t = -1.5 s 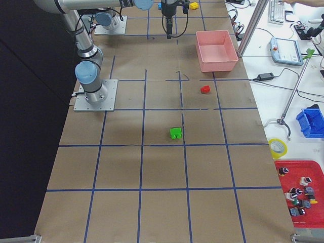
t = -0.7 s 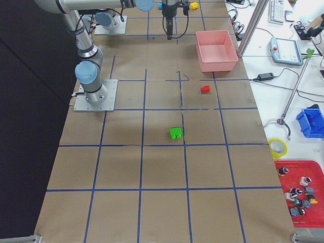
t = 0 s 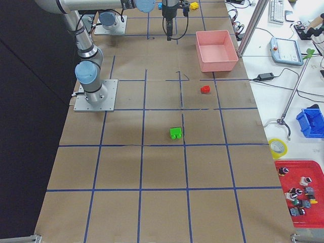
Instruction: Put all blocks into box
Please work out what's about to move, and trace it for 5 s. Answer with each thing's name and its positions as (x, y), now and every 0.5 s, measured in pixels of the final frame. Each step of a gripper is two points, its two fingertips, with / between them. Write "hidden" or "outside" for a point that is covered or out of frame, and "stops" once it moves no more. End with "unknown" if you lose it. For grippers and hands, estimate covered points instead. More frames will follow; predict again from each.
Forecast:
robot's left gripper: outside outside outside outside outside outside/(165, 4) (168, 3)/(166, 7) (168, 6)/(166, 10) stops
robot's right gripper: (169, 31)/(169, 41) (168, 33)/(169, 43) (168, 38)/(171, 49) (167, 56)/(172, 68) (163, 72)/(167, 86) (165, 93)/(168, 107) (171, 112)/(173, 126) (175, 119)/(177, 132) (176, 124)/(177, 137) (176, 127)/(177, 140) (175, 129)/(176, 141)

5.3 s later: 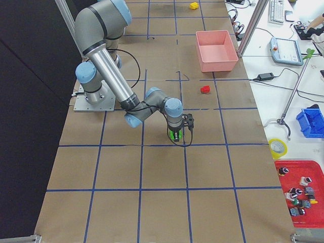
green block: (176, 134) (177, 133) (180, 123) (185, 109) (196, 85) (201, 68) (207, 54) (213, 41) (217, 35) (216, 42) (215, 49)
blue block: hidden hidden hidden hidden (213, 14) hidden hidden hidden (210, 47) stops
robot's left gripper: outside/(170, 1) outside outside outside (215, 14)/(218, 17) (215, 31)/(218, 35) (215, 30)/(219, 36) (215, 12)/(219, 17) outside outside outside
robot's right gripper: (175, 130)/(176, 140) (176, 130)/(177, 139) (179, 124)/(180, 134) (185, 107)/(186, 117) (196, 83)/(199, 92) (200, 64)/(203, 72) (206, 54)/(210, 61) (214, 38)/(217, 46) (218, 29)/(221, 36) (217, 27)/(220, 34) (214, 29)/(219, 38)

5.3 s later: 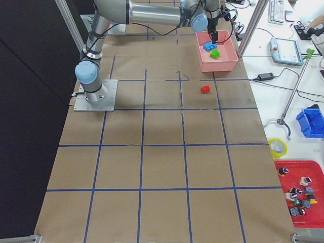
red block: (205, 90) (205, 90) (205, 90) (205, 90) (205, 90) (205, 90) (205, 90) (205, 88) (205, 85) (205, 82) (203, 76)
yellow block: hidden hidden hidden (194, 6) (194, 6) (194, 5) (195, 3) (199, 5) (206, 9) (212, 13) (215, 26)
robot's left gripper: outside outside outside (192, 2)/(199, 5) (191, 6)/(198, 9) (191, 7)/(197, 10) (192, 7)/(196, 9) outside/(202, 1) outside (211, 11)/(214, 15) (214, 26)/(216, 30)
robot's right gripper: (210, 35)/(214, 44) (203, 57)/(205, 68) (205, 72)/(208, 82) (209, 77)/(212, 86) (210, 79)/(213, 88) (204, 82)/(206, 92) (205, 87)/(207, 94) (205, 86)/(207, 94) (206, 86)/(208, 91) (206, 84)/(208, 88) (206, 75)/(207, 79)

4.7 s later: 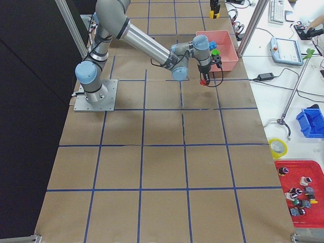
red block: (205, 82) (202, 73) (205, 58) (208, 43) (212, 48) (214, 52) hidden hidden hidden hidden hidden
yellow block: (214, 14) (216, 31) (218, 38) (221, 45) stops
robot's left gripper: (212, 16)/(215, 20) (215, 28)/(217, 33) (217, 23)/(220, 29) (209, 4)/(212, 10) outside/(193, 1) outside stops
robot's right gripper: (206, 81)/(208, 85) (205, 72)/(206, 76) (206, 59)/(207, 63) (211, 41)/(213, 44) (219, 34)/(221, 38) (218, 32)/(222, 39) (215, 35)/(220, 44) (197, 39)/(201, 50) (170, 35)/(173, 45) (158, 33)/(160, 43) (159, 34)/(161, 44)

